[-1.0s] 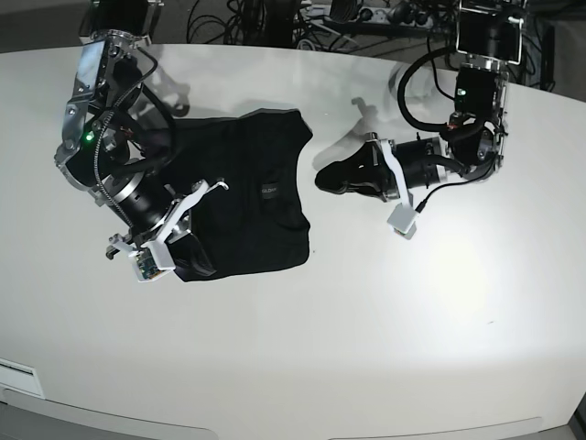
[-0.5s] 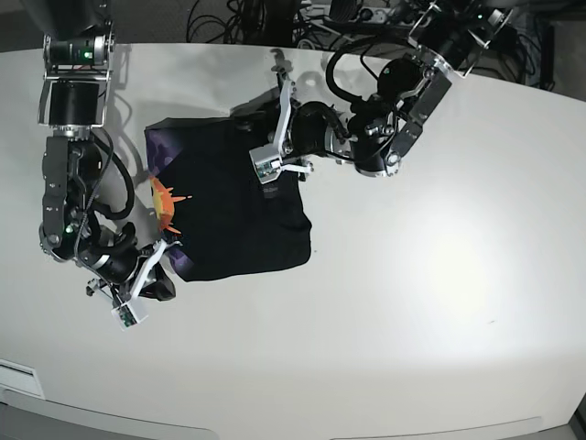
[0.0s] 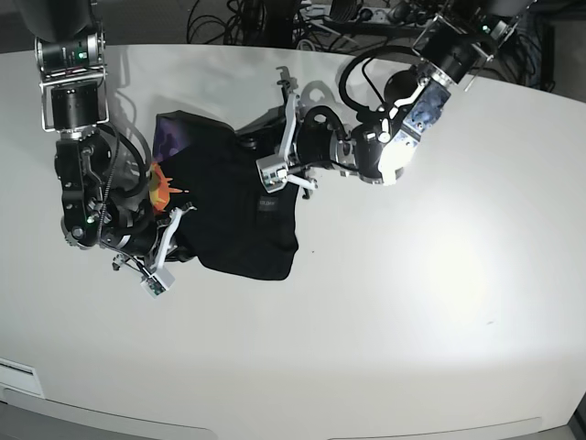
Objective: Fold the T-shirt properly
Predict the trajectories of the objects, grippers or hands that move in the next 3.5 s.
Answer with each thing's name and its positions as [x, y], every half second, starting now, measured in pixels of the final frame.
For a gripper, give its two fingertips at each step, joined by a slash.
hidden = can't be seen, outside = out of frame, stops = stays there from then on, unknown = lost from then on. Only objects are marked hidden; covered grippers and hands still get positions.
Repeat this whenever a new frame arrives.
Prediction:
black T-shirt with sun print: [227, 195] [226, 203] [211, 187] stops
robot's left gripper: [245, 143]/[245, 142] [294, 218]/[294, 217] [311, 242]/[310, 242] [380, 213]/[379, 212] [422, 100]/[421, 99] [426, 4]/[425, 3] outside [402, 38]/[401, 38]
robot's right gripper: [195, 251]/[194, 251] [170, 172]/[169, 172] [135, 187]/[134, 187] [123, 182]/[121, 183] [88, 93]/[86, 93] outside outside [167, 12]/[166, 12]

